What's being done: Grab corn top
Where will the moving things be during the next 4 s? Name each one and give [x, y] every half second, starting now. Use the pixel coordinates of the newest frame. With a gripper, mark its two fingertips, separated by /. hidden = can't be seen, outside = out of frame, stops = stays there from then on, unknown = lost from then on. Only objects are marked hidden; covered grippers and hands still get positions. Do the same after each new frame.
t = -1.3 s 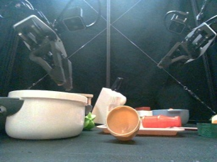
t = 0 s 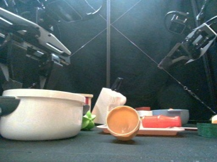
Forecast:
white pot with gray handles: [42, 114] [40, 114] [48, 114] [56, 115] [58, 115] [57, 115] [60, 115] [64, 115] [63, 115]
left gripper: [20, 105]/[43, 102] [26, 111]/[53, 109] [40, 113]/[60, 112] [48, 103]/[58, 103] [46, 103]/[64, 103] [41, 105]/[73, 106] [47, 107]/[72, 108] [54, 108]/[68, 107] [54, 101]/[64, 101]
right gripper: [158, 66]/[161, 69] [158, 68]/[161, 71] [159, 70]/[162, 72] [159, 71]/[162, 73] [159, 71]/[163, 74] [160, 71]/[163, 74] [160, 72]/[163, 75] stops

